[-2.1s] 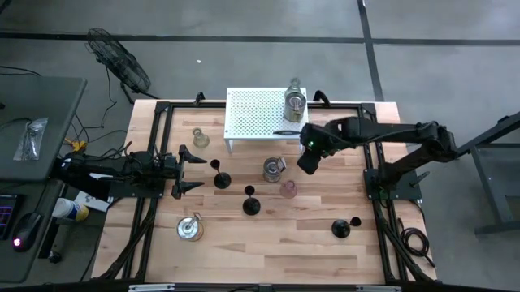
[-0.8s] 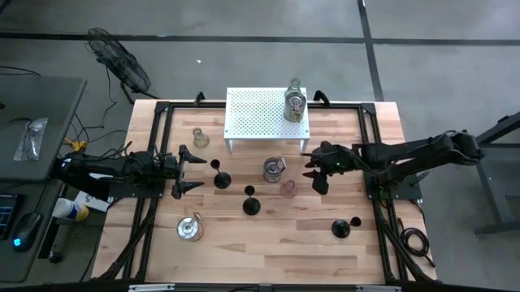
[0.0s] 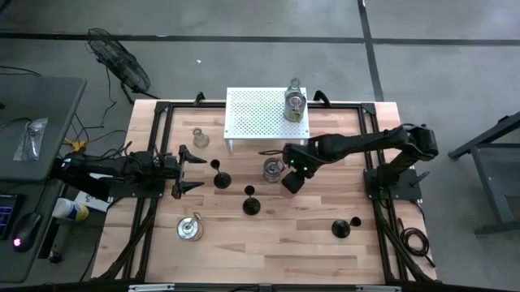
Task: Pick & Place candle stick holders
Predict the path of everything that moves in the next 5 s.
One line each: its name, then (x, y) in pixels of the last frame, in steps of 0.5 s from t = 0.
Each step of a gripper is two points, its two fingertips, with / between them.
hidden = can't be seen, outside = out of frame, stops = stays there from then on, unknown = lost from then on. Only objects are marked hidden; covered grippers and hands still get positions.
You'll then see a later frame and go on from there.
pink glass candle holder: (288, 189) (288, 189) (288, 189) (288, 189) (288, 189) hidden hidden (300, 152) (286, 142) (282, 127) (283, 118)
robot's right gripper: (291, 182)/(296, 178) (293, 181)/(298, 177) (290, 184)/(296, 179) (291, 185)/(295, 181) (292, 184)/(293, 184) (297, 183)/(298, 183) (302, 171)/(303, 170) (300, 151)/(300, 150) (293, 137)/(294, 136) (292, 122)/(292, 121) (294, 112)/(294, 111)

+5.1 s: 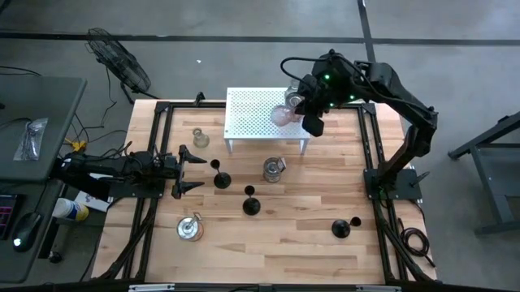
pink glass candle holder: (283, 116) (269, 105) (266, 101) (264, 96) (268, 96) (273, 101) (275, 106) (273, 109) stops
robot's right gripper: (294, 112)/(294, 111) (281, 101)/(281, 100) (271, 92)/(271, 91) (272, 94)/(272, 93) (271, 94)/(272, 93) (282, 99)/(283, 98) (276, 107)/(277, 106) (275, 105)/(276, 104) stops

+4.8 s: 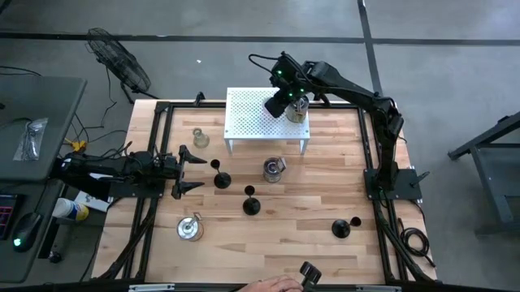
robot's right gripper: (276, 101)/(278, 100) (276, 103)/(277, 101) (275, 103)/(277, 100) (273, 99)/(278, 94) (279, 114)/(284, 107) (268, 142)/(271, 135) (261, 139)/(266, 133) (261, 138)/(266, 131) (265, 136)/(271, 130) (268, 133)/(274, 128) (270, 133)/(276, 127)

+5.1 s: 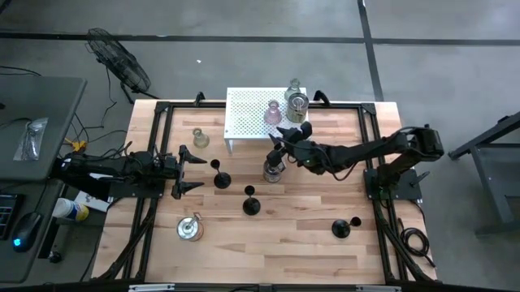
robot's right gripper: (269, 134)/(276, 128) (268, 133)/(275, 128) (271, 129)/(279, 125) (273, 129)/(274, 128) (274, 122)/(274, 122) (275, 114)/(275, 114) (276, 109)/(276, 109) (265, 123)/(266, 123) (273, 119)/(273, 118) (272, 109)/(272, 109) (270, 101)/(270, 101)

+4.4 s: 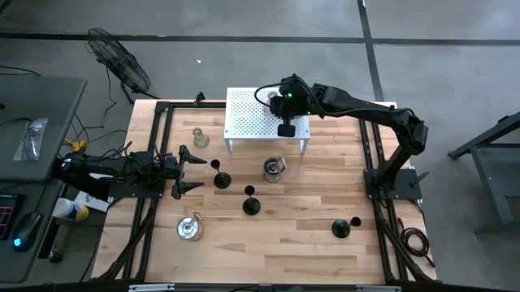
robot's right gripper: (272, 110)/(272, 110) (270, 103)/(271, 103) (272, 96)/(272, 96) (272, 92)/(273, 92) (272, 91)/(272, 90) (275, 111)/(275, 110) (290, 143)/(290, 143) (307, 148)/(307, 147) (313, 155)/(313, 155) (304, 161)/(305, 158) (289, 180)/(287, 172)

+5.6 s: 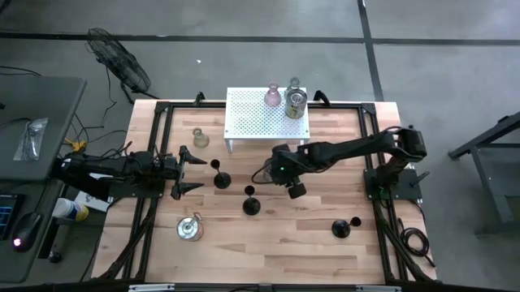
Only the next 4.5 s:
silver candle holder with handle: (273, 170) (273, 170) (273, 170) (273, 170) (273, 170) (274, 170) (274, 166) (269, 159) (275, 166) (280, 175)
robot's right gripper: (279, 179)/(276, 172) (282, 178)/(278, 171) (282, 177)/(279, 173) (283, 176)/(281, 173) (282, 174)/(282, 174) (282, 177)/(282, 176) (285, 181)/(285, 181) (285, 180)/(285, 180) (285, 178)/(285, 178) (295, 186)/(293, 182)

